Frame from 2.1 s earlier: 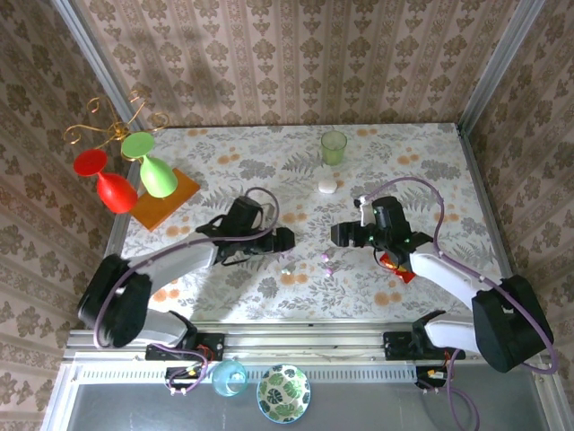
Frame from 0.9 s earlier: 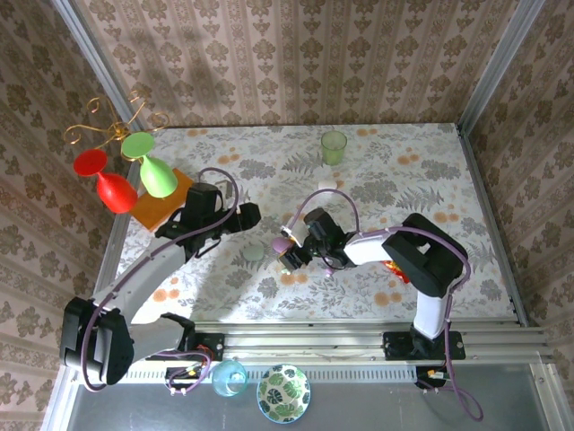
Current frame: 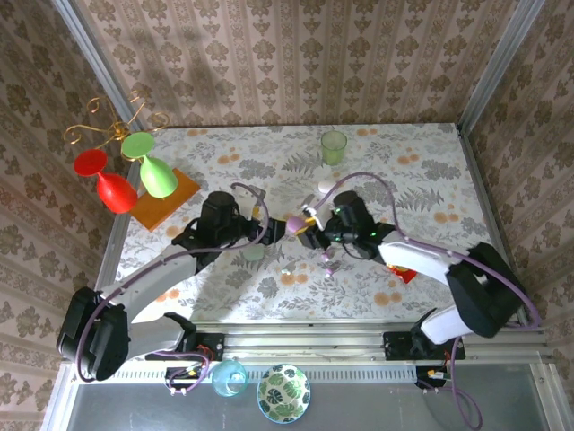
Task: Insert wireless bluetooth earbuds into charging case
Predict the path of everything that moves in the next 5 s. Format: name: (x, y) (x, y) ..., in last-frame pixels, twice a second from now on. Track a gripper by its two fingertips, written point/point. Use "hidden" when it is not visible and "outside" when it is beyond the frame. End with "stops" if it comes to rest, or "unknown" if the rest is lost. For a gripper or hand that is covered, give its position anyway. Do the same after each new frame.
purple earbud charging case: (295, 224) (314, 219) (308, 225) (306, 230) (306, 230) (305, 230) (306, 229) (304, 224) (289, 207) stops
robot's left gripper: (261, 208)/(285, 221) (299, 213)/(305, 246) (308, 225)/(307, 249) (309, 226)/(308, 245) (309, 230)/(308, 242) (309, 231)/(308, 242) (309, 232)/(308, 244) (307, 231)/(306, 242) (290, 212)/(292, 223) stops
robot's right gripper: (298, 230)/(305, 221) (316, 225)/(320, 216) (311, 231)/(313, 221) (309, 236)/(310, 226) (308, 238)/(311, 224) (309, 234)/(314, 216) (312, 223)/(319, 206) (313, 221)/(324, 197) (327, 224)/(344, 207) (322, 241)/(337, 238) (315, 244)/(326, 242)

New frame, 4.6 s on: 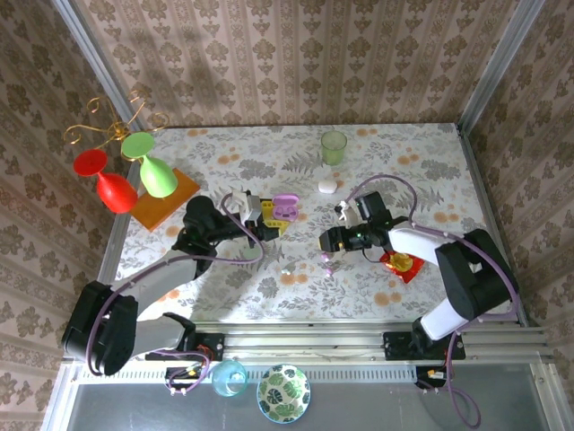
purple earbud: (325, 258) (325, 258) hidden (326, 260) hidden hidden hidden hidden hidden hidden (336, 253)
robot's right gripper: (320, 242)/(334, 240) (314, 245)/(325, 243) (315, 251)/(324, 249) (316, 250)/(326, 247) (320, 257)/(329, 255) (321, 260)/(328, 258) (325, 256)/(329, 255) (339, 241)/(344, 242) (332, 245)/(343, 248) (337, 244)/(347, 245) (334, 245)/(340, 246)

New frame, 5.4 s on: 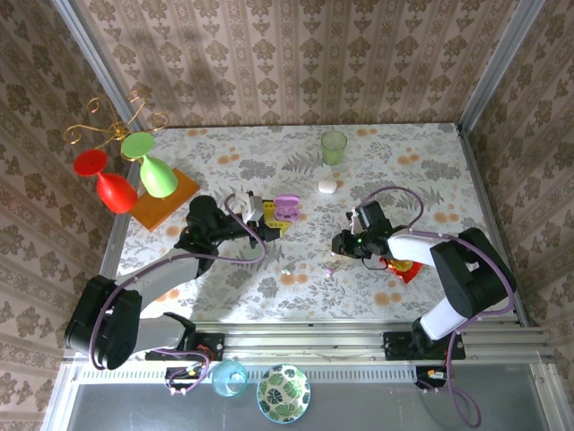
purple earbud charging case: (287, 207) (287, 207) (287, 207) (287, 208) (285, 207) (282, 200) stops
purple earbud: (336, 253) hidden hidden hidden hidden hidden hidden hidden hidden hidden (277, 202)
robot's left gripper: (288, 212)/(290, 222) (288, 212)/(290, 222) (288, 212)/(290, 222) (288, 211)/(290, 222) (286, 210)/(289, 221) (283, 203)/(288, 212) (283, 201)/(288, 210) stops
robot's right gripper: (334, 246)/(338, 247) (342, 236)/(346, 237) (353, 219)/(357, 220) (352, 216)/(356, 217) (350, 215)/(354, 215) (313, 200)/(317, 200) (285, 193)/(287, 193) (282, 196)/(284, 196) (277, 197)/(283, 197) (285, 198)/(298, 198) (330, 226)/(345, 227)

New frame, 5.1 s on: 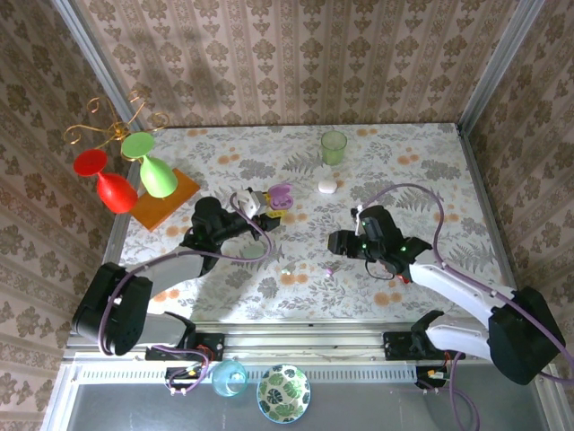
purple earbud charging case: (281, 197) (281, 197) (280, 197) (280, 198) (280, 200) (281, 201) (284, 204) stops
purple earbud: (277, 202) (277, 202) (277, 203) (276, 204) (277, 205) (278, 207) (280, 210) stops
robot's left gripper: (281, 199)/(286, 209) (281, 200)/(286, 210) (281, 201)/(286, 210) (281, 201)/(286, 211) (281, 202)/(286, 211) (282, 204)/(287, 213) (285, 210)/(290, 219) stops
robot's right gripper: (331, 239)/(344, 240) (324, 260)/(335, 261) (324, 263)/(331, 264) (325, 269)/(331, 269) (327, 272)/(330, 272) (326, 245)/(330, 244) (312, 209)/(316, 208) (295, 200)/(300, 199) (293, 203)/(298, 201) (290, 205)/(295, 203) (288, 207)/(295, 203)

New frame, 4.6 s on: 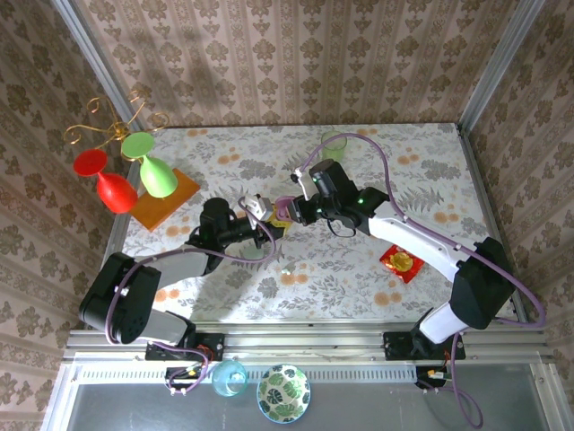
purple earbud charging case: (286, 208) (286, 208) (287, 209) (287, 211) (288, 212) (287, 212) (285, 206) (282, 203) (324, 200) (348, 200) (357, 201)
robot's left gripper: (287, 213)/(291, 222) (287, 213)/(292, 222) (288, 213)/(292, 222) (288, 212)/(292, 222) (289, 214)/(293, 224) (288, 213)/(292, 223) (285, 203)/(290, 213) (284, 201)/(289, 212) (280, 203)/(293, 233) (291, 215)/(302, 245) (277, 206)/(294, 232)
robot's right gripper: (290, 206)/(295, 203) (288, 208)/(294, 204) (291, 208)/(296, 205) (290, 197)/(303, 191) (289, 191)/(303, 186) (294, 202)/(311, 200) (288, 196)/(292, 205) (284, 199)/(285, 203) (316, 196)/(319, 200) (359, 196)/(362, 201) (365, 190)/(378, 205)

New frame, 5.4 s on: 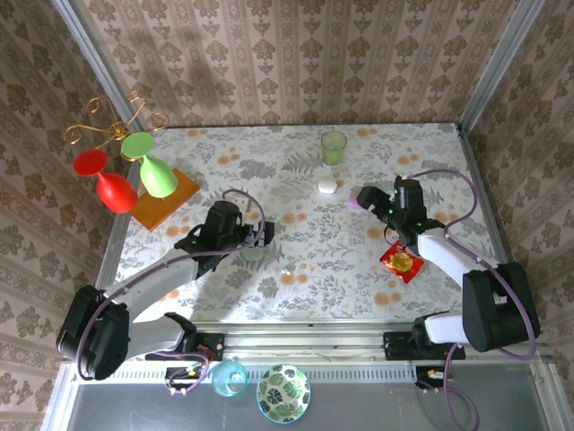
mint green earbud charging case: (253, 252) (253, 252) hidden (266, 250) (273, 252) (280, 254) (285, 244) (294, 224) (309, 229) (314, 232) (312, 211)
robot's left gripper: (242, 220)/(271, 224) (240, 262)/(267, 245) (246, 257)/(270, 238) (264, 242)/(288, 226) (267, 247)/(292, 245) (267, 252)/(284, 250) (270, 247)/(280, 246) (287, 223)/(295, 227) (307, 228)/(312, 237) (311, 232)/(315, 241) (305, 212)/(319, 240)
robot's right gripper: (365, 192)/(386, 205) (328, 208)/(353, 208) (332, 206)/(357, 206) (338, 210)/(364, 211) (340, 211)/(365, 212) (339, 212)/(364, 213) (339, 210)/(363, 212) (336, 211)/(351, 219) (322, 220)/(331, 228) (318, 226)/(321, 229) (320, 204)/(321, 207)

